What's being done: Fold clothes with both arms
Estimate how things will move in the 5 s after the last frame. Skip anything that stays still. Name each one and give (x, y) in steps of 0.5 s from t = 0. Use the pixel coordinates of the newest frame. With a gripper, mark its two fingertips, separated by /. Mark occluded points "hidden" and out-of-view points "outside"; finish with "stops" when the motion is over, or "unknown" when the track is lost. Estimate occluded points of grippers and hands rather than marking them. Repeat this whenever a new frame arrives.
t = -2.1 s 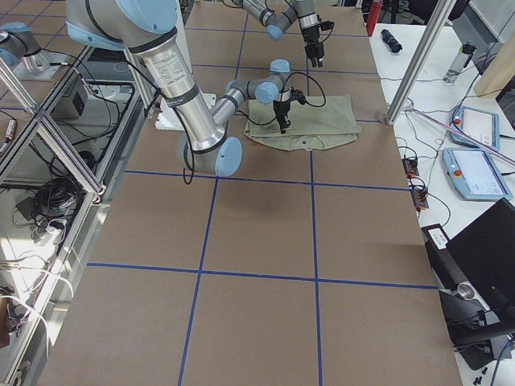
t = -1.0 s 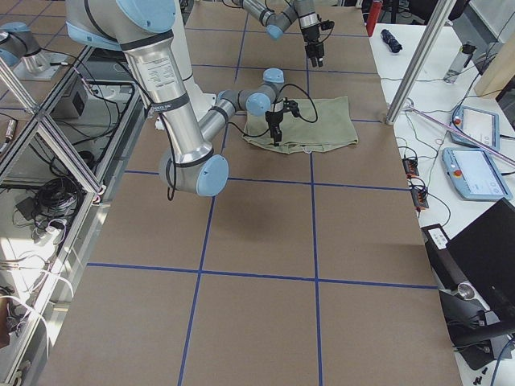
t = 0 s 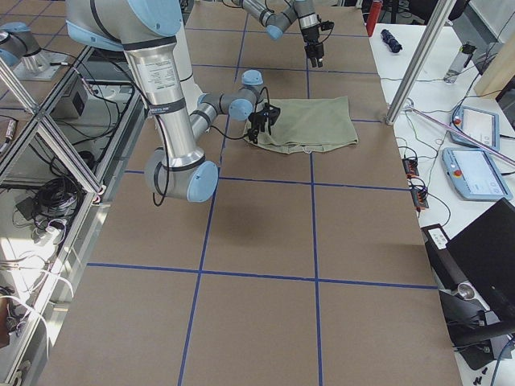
olive green shirt: (302, 125) (302, 125) (302, 125) (301, 125) (300, 125) (297, 126) (294, 127) (292, 128) (292, 128) (292, 127) (280, 123)
robot's left gripper: (314, 68)/(320, 68) (314, 68)/(320, 68) (314, 68)/(319, 68) (314, 68)/(319, 68) (304, 73)/(310, 73) (266, 87)/(272, 88) (242, 98)/(248, 100) (240, 101)/(244, 103) (240, 103)/(243, 104) (241, 100)/(241, 100) (229, 84)/(229, 84)
robot's right gripper: (262, 132)/(255, 144) (260, 137)/(253, 147) (257, 140)/(253, 145) (255, 140)/(254, 141) (249, 138)/(248, 139) (240, 137)/(240, 138) (240, 137)/(239, 138) (240, 137)/(239, 138) (240, 137)/(239, 138) (239, 136)/(239, 137) (230, 128)/(230, 129)

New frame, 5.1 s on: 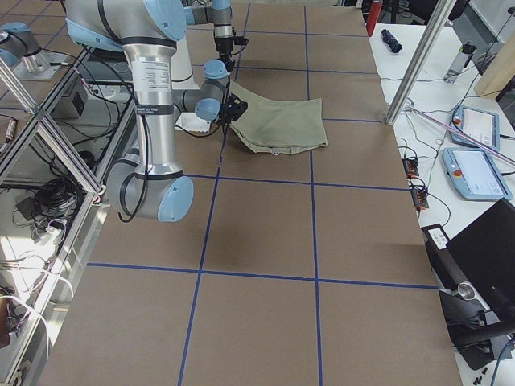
olive green shirt: (278, 122) (279, 121) (285, 123) (291, 125) (294, 125) stops
robot's left gripper: (227, 82)/(228, 82) (241, 71)/(241, 71) (274, 70)/(274, 70) (296, 82)/(297, 82) (323, 86)/(327, 88) (328, 82)/(332, 84) (322, 58)/(323, 61) (318, 18)/(316, 23) outside outside outside
robot's right gripper: (229, 125)/(228, 126) (239, 114)/(238, 115) (274, 115)/(273, 116) (299, 126)/(298, 127) (326, 135)/(324, 140) (340, 137)/(337, 153) (347, 161)/(345, 180) (351, 196)/(353, 220) (347, 222)/(350, 249) (332, 220)/(333, 246) (314, 219)/(315, 245)

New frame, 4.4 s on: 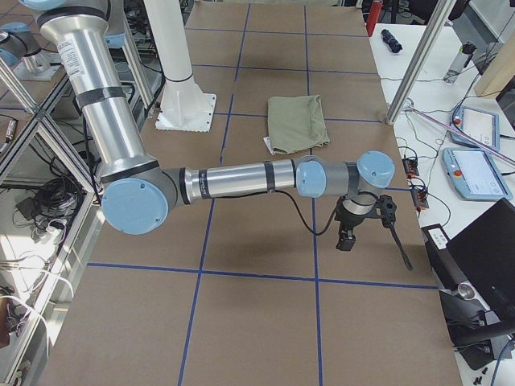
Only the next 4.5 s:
robot's right gripper: (337, 221)/(338, 247) (316, 220)/(317, 246) (312, 220)/(312, 246) (309, 216)/(309, 241) stops

